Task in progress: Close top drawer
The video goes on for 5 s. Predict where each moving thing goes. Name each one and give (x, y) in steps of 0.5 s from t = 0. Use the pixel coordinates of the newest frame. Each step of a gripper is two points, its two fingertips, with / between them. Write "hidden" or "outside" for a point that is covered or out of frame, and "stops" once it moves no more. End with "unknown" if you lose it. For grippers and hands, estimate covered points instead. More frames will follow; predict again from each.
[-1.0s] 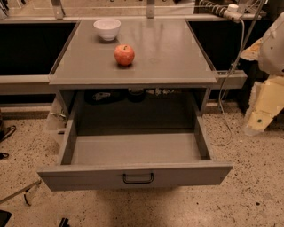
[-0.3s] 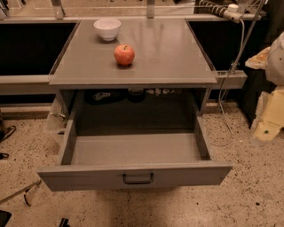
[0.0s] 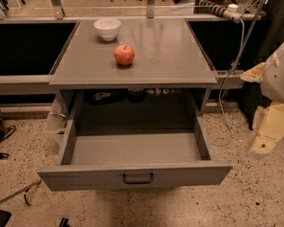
gray drawer with black handle: (135, 141) (135, 141) (135, 141) (135, 141) (135, 141) (135, 141) (135, 141) (135, 141) (135, 141) (135, 139) (135, 132)
robot gripper: (241, 77)/(254, 156) (231, 101)/(244, 181) (228, 109)/(241, 190) (234, 135)/(245, 218) (231, 166)/(242, 225) (197, 180)/(214, 225) (177, 186)/(197, 225) (174, 183)/(196, 225) (166, 179)/(189, 225) (167, 177)/(189, 225) (164, 169)/(185, 221)

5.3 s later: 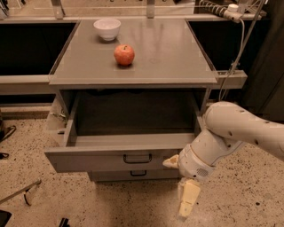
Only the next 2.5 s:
gray drawer with black handle: (135, 127) (135, 115) (135, 111) (135, 110) (134, 104) (134, 103)
robot gripper: (163, 164)/(182, 218) (159, 140)/(175, 188) (158, 134)/(172, 178) (158, 134)/(172, 176) (160, 124)/(173, 161) (157, 123)/(170, 155)

